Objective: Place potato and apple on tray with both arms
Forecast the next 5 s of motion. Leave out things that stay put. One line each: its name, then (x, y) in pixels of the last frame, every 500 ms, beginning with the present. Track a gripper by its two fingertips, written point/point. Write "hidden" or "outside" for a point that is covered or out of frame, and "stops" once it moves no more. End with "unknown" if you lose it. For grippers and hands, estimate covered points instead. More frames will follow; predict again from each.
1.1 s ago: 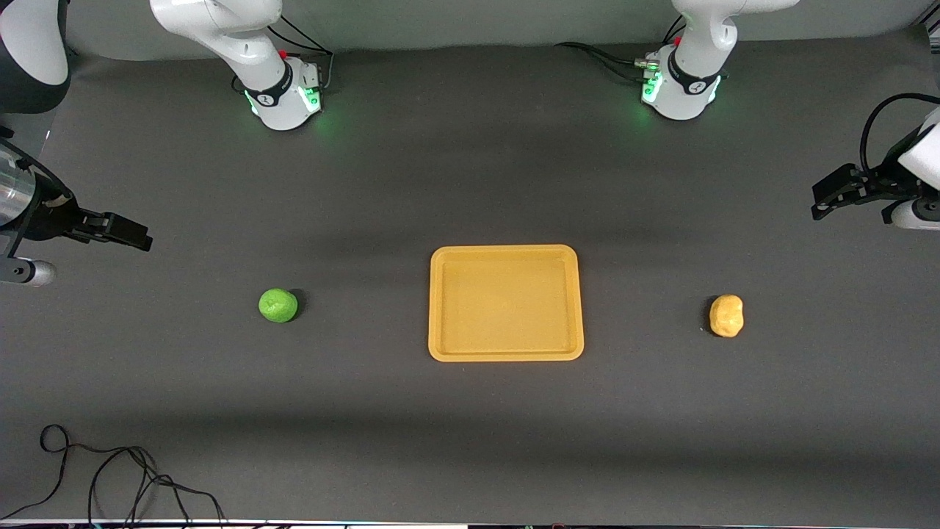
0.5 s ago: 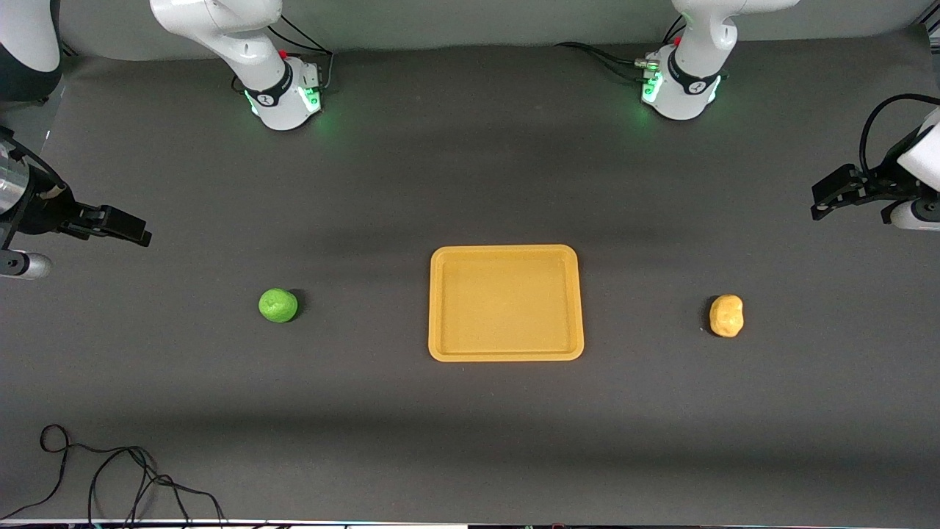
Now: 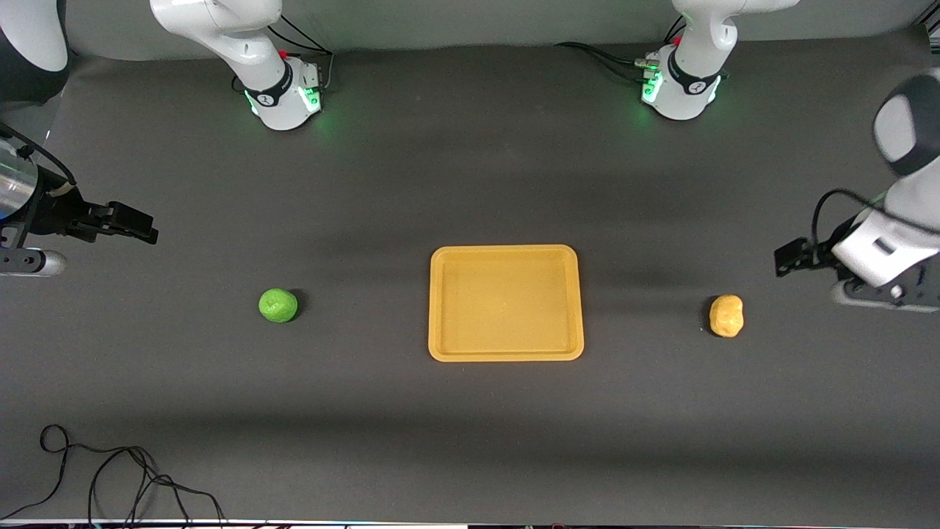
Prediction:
green apple: (278, 306) (278, 306) (278, 306) (278, 306) (271, 304) (254, 298) (236, 293) (261, 295) (341, 300) (425, 306) (472, 301)
yellow potato: (726, 314) (726, 314) (726, 314) (726, 315) (726, 317) hidden hidden hidden hidden (555, 297) (555, 297)
robot's left gripper: (780, 273)/(836, 278) (728, 307)/(773, 312) (704, 316)/(744, 324) (710, 321)/(736, 325) (698, 325)/(727, 327) (611, 298)/(641, 295) (546, 295)/(573, 292) (544, 301)/(575, 297) (542, 303)/(579, 298) (557, 314)/(599, 307) (660, 313)/(711, 305)
robot's right gripper: (98, 237)/(154, 238) (131, 261)/(184, 261) (201, 287)/(246, 283) (245, 291)/(283, 288) (262, 301)/(298, 300) (260, 305)/(290, 304) (216, 283)/(252, 284) (244, 289)/(281, 290) (322, 288)/(357, 294) (409, 301)/(440, 311) (467, 289)/(496, 299)

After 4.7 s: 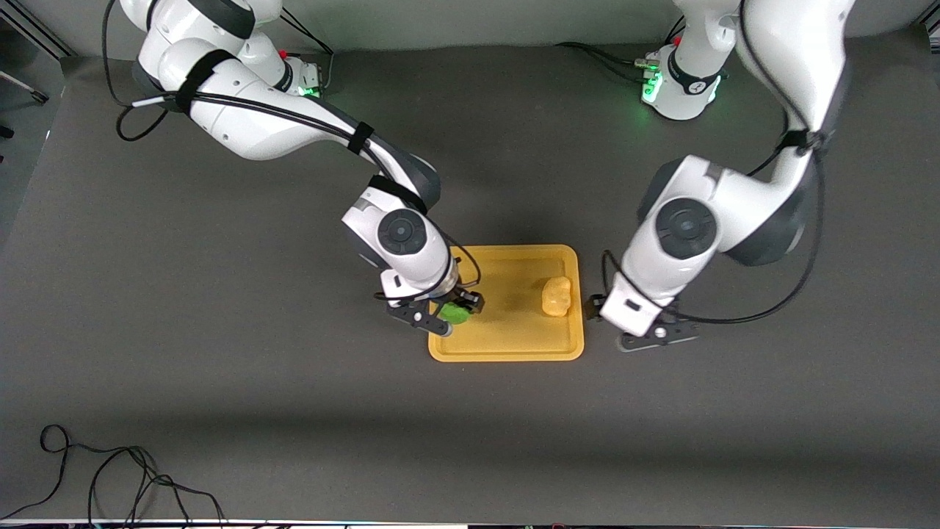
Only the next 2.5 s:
green apple: (455, 307) (486, 296) stops
robot's left gripper: (598, 317)/(644, 307) (710, 307)/(764, 301) (775, 271)/(834, 267) (827, 251)/(889, 249) (820, 226)/(884, 226) (821, 226)/(886, 226)
robot's right gripper: (440, 299)/(470, 310) (470, 287)/(499, 296) (469, 287)/(501, 298) (439, 310)/(475, 326) (340, 306)/(386, 315) (185, 306)/(238, 312)

